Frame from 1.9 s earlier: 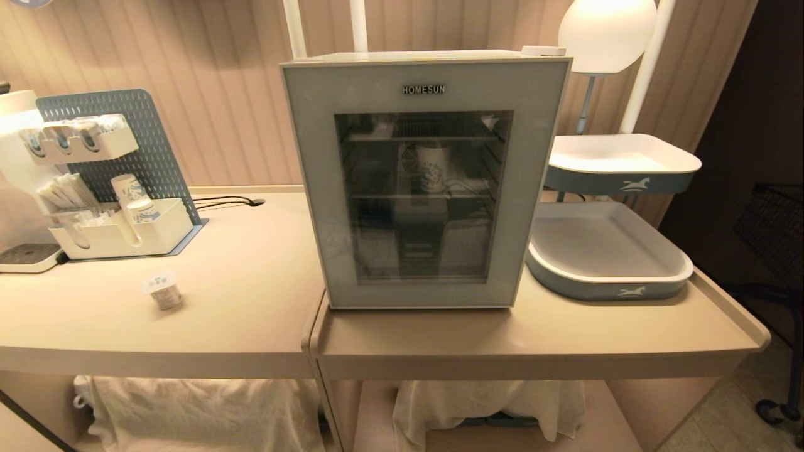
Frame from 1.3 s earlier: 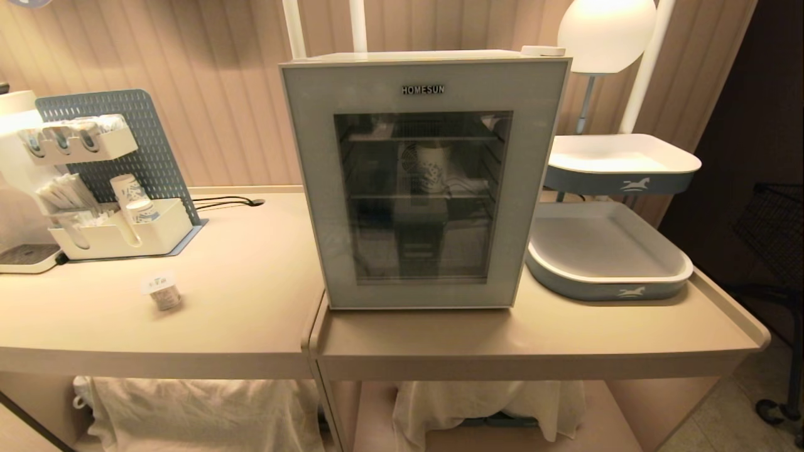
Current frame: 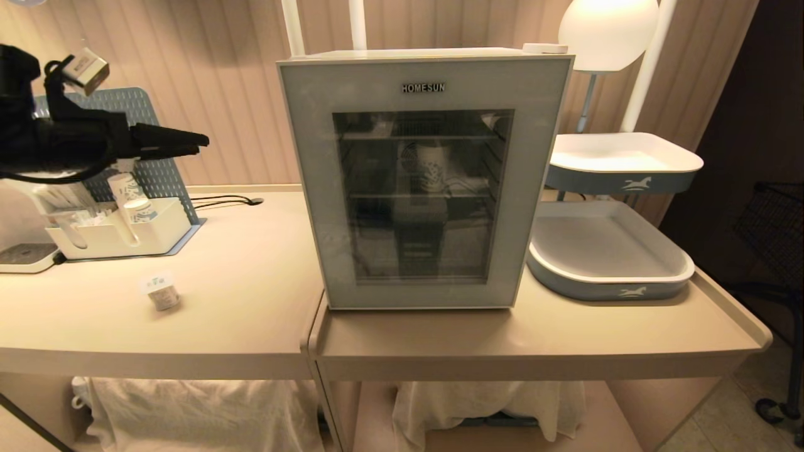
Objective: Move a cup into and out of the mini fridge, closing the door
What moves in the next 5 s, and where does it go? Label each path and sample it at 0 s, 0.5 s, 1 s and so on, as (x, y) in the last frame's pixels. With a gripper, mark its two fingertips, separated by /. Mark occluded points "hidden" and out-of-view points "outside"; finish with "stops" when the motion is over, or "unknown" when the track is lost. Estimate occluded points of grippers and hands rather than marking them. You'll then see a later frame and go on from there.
mini fridge glass door: (423, 186) (423, 186) (423, 186) (423, 186) (423, 186) (423, 186) (423, 186) (423, 186) (423, 186) (423, 188) (420, 210)
robot's left gripper: (198, 144)/(208, 134) (252, 183)/(237, 181) (286, 206)/(273, 218) (273, 208)/(272, 223) (296, 214)/(302, 235) (305, 215)/(316, 233) (316, 222)/(326, 240) (294, 211)/(308, 230) (317, 215)/(338, 237) (320, 226)/(338, 244) (313, 246)/(320, 279)

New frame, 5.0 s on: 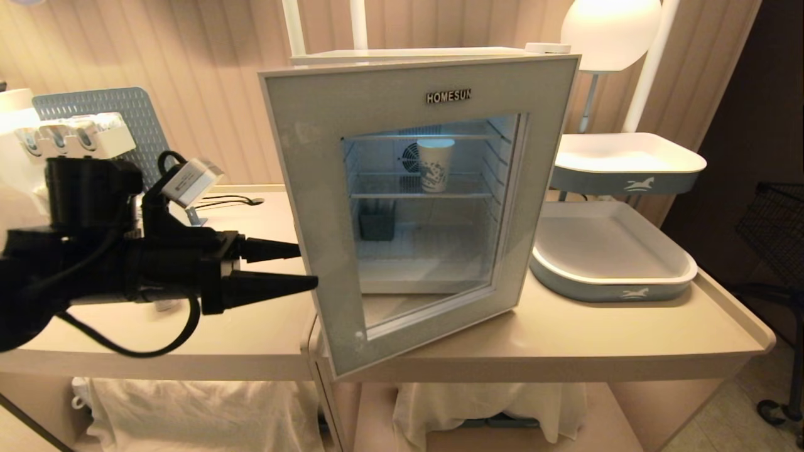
mini fridge glass door: (420, 210) (576, 237) (666, 241) (654, 203) (648, 191) (651, 192) (652, 192) (652, 192) (652, 192) (656, 192) (692, 192)
small sealed yogurt cup: (162, 293) (162, 293) (162, 293) (162, 293) (162, 293) (162, 293) (162, 293) (162, 293) (162, 293) (162, 296) (196, 295)
robot's left gripper: (313, 246)/(320, 279) (302, 315)/(255, 447) (40, 224)/(89, 192) outside outside outside outside outside outside stops

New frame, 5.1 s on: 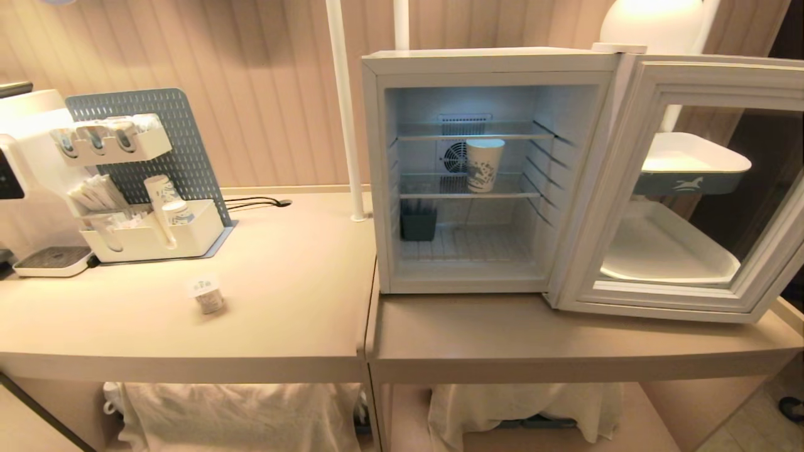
mini fridge glass door: (703, 192) (731, 196) (758, 199) (779, 211) (791, 235) (796, 251) hidden hidden hidden hidden hidden
small sealed yogurt cup: (207, 295) (254, 293) (300, 292) (347, 290) (393, 288) (441, 287) (488, 286) (514, 285) stops
robot's right gripper: outside outside outside outside outside outside outside outside outside (632, 361)/(633, 360) (560, 318)/(561, 318)

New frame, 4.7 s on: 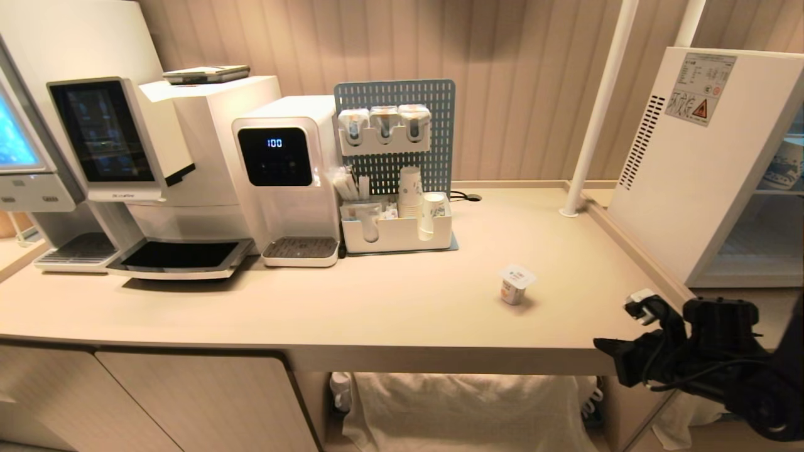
robot's right gripper: (599, 352)/(600, 352) (544, 304)/(545, 304) (528, 319)/(551, 304) (512, 317)/(541, 296) (502, 300)/(534, 279) (504, 295)/(526, 280) (510, 293)/(521, 285) (535, 279)/(547, 273) (641, 242)/(661, 234) outside outside

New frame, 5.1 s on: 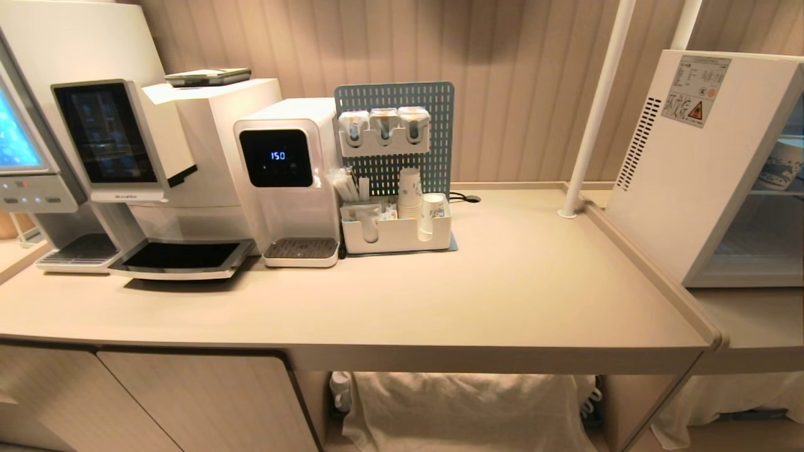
mini fridge glass door: hidden hidden (799, 270) (793, 244) (778, 221) (761, 205) (749, 198) (763, 214) stops
robot's right gripper: outside outside outside outside outside outside outside outside outside (656, 248)/(674, 243) (512, 210)/(528, 206)

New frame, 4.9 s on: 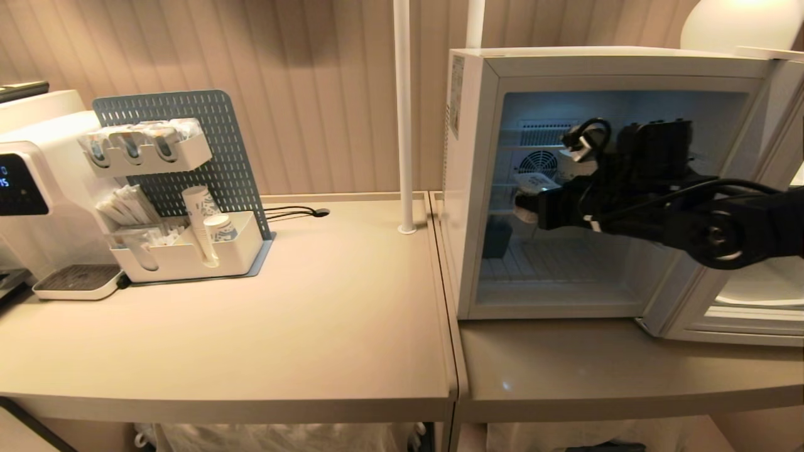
small sealed yogurt cup: (533, 201) (529, 202) (525, 202) (523, 189) (515, 189) stops
robot's right gripper: (520, 209)/(536, 205) (501, 222)/(516, 218) (514, 209)/(530, 206) (512, 195)/(527, 193) (503, 200)/(518, 198) (504, 210)/(518, 208) (506, 211)/(522, 208) (491, 217)/(524, 212) (494, 216)/(536, 209) (507, 219)/(555, 211) (537, 233)/(582, 221)

